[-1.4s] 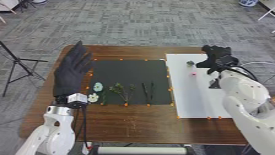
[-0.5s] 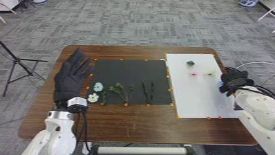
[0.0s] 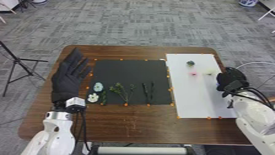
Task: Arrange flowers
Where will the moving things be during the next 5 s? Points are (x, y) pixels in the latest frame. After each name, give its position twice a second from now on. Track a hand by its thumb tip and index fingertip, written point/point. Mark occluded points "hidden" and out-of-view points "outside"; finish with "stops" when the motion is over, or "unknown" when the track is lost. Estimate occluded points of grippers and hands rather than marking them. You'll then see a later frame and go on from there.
left hand: (91, 68)/(76, 48) (92, 59)/(78, 38) (93, 50)/(79, 28) (94, 46)/(80, 24) (95, 45)/(81, 23) (94, 47)/(79, 25) (93, 52)/(79, 31) (93, 59)/(78, 38) (91, 66)/(77, 46) (88, 72)/(75, 53) (87, 73)/(74, 53)
right hand: (217, 88)/(218, 81) (177, 87)/(176, 79) (137, 86)/(134, 77) (118, 85)/(114, 76) (117, 84)/(114, 74) (126, 81)/(123, 66) (147, 80)/(145, 66) (172, 79)/(171, 68) (178, 78)/(177, 69) (159, 78)/(156, 68) (144, 82)/(139, 71)

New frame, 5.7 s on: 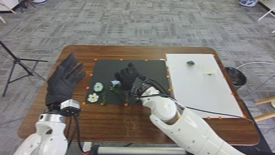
large white flower: (210, 73) (210, 73) (210, 73) (210, 73) (209, 73) (209, 73) hidden hidden (147, 67) (145, 71) (147, 77)
left hand: (85, 73)/(72, 53) (86, 71)/(73, 52) (86, 73)/(73, 53) (85, 75)/(72, 55) (85, 77)/(71, 58) (85, 80)/(71, 60) (85, 81)/(71, 61) (85, 81)/(71, 62) (86, 80)/(72, 61) stops
right hand: (122, 87)/(116, 76) (124, 87)/(118, 74) (126, 82)/(122, 68) (140, 77)/(140, 63) (170, 80)/(170, 66) (200, 83)/(199, 69) (195, 80)/(193, 68) (181, 77)/(178, 66) (155, 71)/(152, 61) (145, 73)/(141, 63) (147, 79)/(142, 69)

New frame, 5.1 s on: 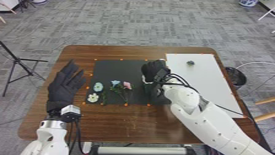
dark grey-blue flower: (190, 64) (190, 64) hidden hidden hidden hidden (161, 91) (158, 90) stops
left hand: (86, 79)/(73, 60) (87, 79)/(73, 60) (87, 79)/(74, 61) (87, 79)/(74, 60) (87, 79)/(74, 60) (87, 79)/(74, 60) (87, 79)/(74, 61) (87, 80)/(74, 61) (87, 81)/(80, 62) (91, 83)/(83, 63) (93, 83)/(84, 63)
right hand: (147, 81)/(143, 70) (148, 78)/(144, 64) (171, 68)/(172, 52) (188, 71)/(188, 59) (183, 78)/(182, 68) (173, 86)/(172, 76) (163, 93)/(161, 84) (164, 88)/(165, 74) (198, 67)/(190, 51) (212, 65)/(213, 41) (207, 70)/(210, 46)

